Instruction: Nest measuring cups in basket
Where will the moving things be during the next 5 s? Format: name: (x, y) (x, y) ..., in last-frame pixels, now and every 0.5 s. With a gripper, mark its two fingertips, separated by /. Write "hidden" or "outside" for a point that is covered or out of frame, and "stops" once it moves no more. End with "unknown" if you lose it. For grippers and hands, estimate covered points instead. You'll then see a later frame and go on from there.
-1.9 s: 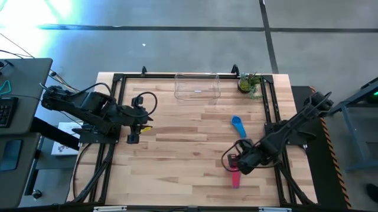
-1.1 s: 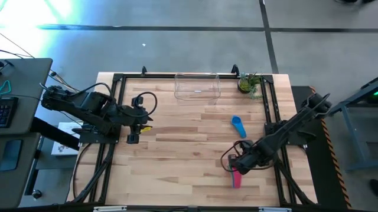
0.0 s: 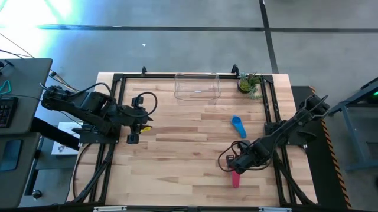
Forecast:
blue measuring cup: (239, 126) (239, 126) (239, 126) (239, 126) (239, 126) (239, 126) (239, 126) (239, 127) (237, 127) (235, 128) (237, 141)
robot's left gripper: (153, 120)/(152, 126) (153, 119)/(153, 124) (153, 109)/(155, 114) (152, 98)/(154, 103) (150, 90)/(152, 95) (148, 86)/(151, 90) stops
robot's right gripper: (239, 165)/(242, 165) (234, 150)/(237, 150) (241, 127)/(244, 126) (240, 116)/(243, 115) (239, 119)/(242, 117) (238, 119)/(241, 118) (239, 121)/(242, 119) (239, 123)/(240, 122) (237, 123)/(237, 122) (232, 122)/(232, 122) (238, 133)/(238, 133)

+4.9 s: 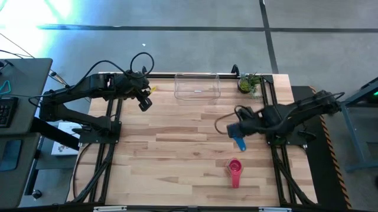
blue measuring cup: (237, 137) (236, 156) (228, 163) (231, 168) (233, 171) (235, 172) stops
robot's right gripper: (237, 129)/(237, 129) (240, 149)/(240, 149) (230, 158)/(230, 158) (231, 163)/(231, 163) (239, 163)/(239, 163) (240, 166)/(240, 166) (239, 165)/(240, 165) (240, 166)/(240, 166) (239, 165)/(240, 165) (239, 167)/(243, 167) (248, 174)/(252, 174)

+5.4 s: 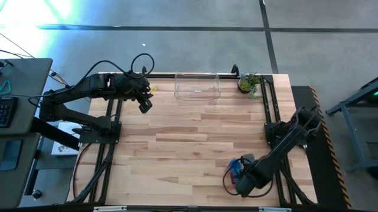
robot's left gripper: (150, 91)/(152, 95) (150, 91)/(152, 95) (150, 91)/(153, 95) (144, 90)/(147, 94) (138, 96)/(140, 101) (135, 103)/(135, 108) (143, 109)/(143, 114) (149, 115)/(149, 119) stops
robot's right gripper: (246, 177)/(250, 176) (241, 182)/(245, 181) (242, 182)/(245, 182) (246, 171)/(249, 171) (238, 155)/(241, 156) (235, 150)/(238, 151) (232, 150)/(235, 150) (231, 150)/(234, 151) (230, 151)/(233, 152) (232, 153)/(235, 154) (237, 164)/(241, 164)

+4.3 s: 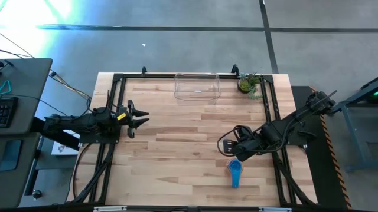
robot's right gripper: (231, 151)/(234, 152) (234, 159)/(237, 159) (237, 169)/(241, 169) (235, 173)/(239, 173) (234, 174)/(237, 174) (235, 179)/(243, 178) (233, 180)/(247, 179) (229, 178)/(243, 177) (227, 178)/(241, 178) (227, 176)/(237, 176) (229, 176)/(235, 176)

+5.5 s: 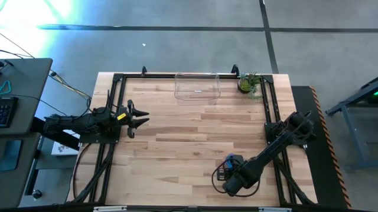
blue measuring cup: (233, 167) (232, 165) (230, 164) hidden hidden hidden (227, 152) (226, 146) hidden (214, 92) (212, 82)
peach measuring cup: (232, 165) (230, 164) (229, 163) (227, 158) (226, 157) (225, 157) (225, 151) (224, 145) hidden (211, 93) (209, 82)
robot's right gripper: (228, 176)/(234, 176) (227, 174)/(232, 174) (228, 174)/(234, 174) (226, 171)/(232, 171) (224, 170)/(229, 170) (222, 168)/(227, 168) (222, 164)/(227, 164) (221, 154)/(225, 152) (216, 139)/(221, 137) (214, 116)/(218, 114) (214, 93)/(217, 91)

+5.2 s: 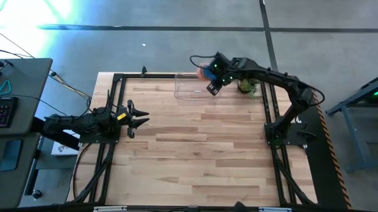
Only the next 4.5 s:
blue measuring cup: (211, 75) (208, 79) (205, 83) (202, 87) (199, 88) stops
peach measuring cup: (208, 75) (204, 80) (201, 85) (198, 89) (196, 91) stops
robot's right gripper: (213, 86)/(216, 83) (207, 86)/(210, 83) (204, 94)/(206, 91) (204, 97)/(206, 94) (202, 95)/(203, 91) (203, 96)/(204, 92) (204, 97)/(205, 93) (205, 97)/(206, 93) (204, 95)/(205, 90) (207, 98)/(208, 93)

